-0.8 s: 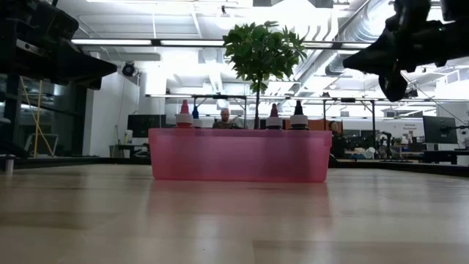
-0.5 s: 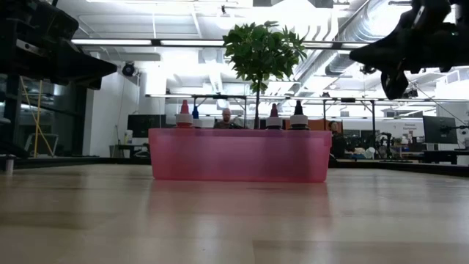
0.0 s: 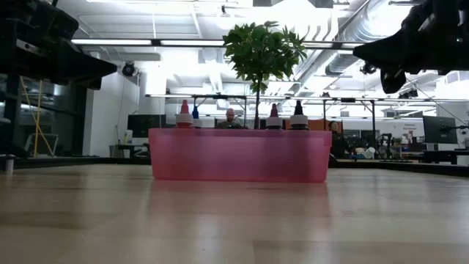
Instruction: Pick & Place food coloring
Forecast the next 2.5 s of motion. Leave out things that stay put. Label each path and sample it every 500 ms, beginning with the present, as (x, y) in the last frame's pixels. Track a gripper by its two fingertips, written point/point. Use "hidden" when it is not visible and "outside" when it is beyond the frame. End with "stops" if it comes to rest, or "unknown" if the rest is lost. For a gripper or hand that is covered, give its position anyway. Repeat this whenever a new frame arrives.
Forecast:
robot's right gripper: (350, 53)/(350, 53) (365, 76)/(365, 76) (365, 77)/(365, 77) (369, 63)/(369, 63) stops

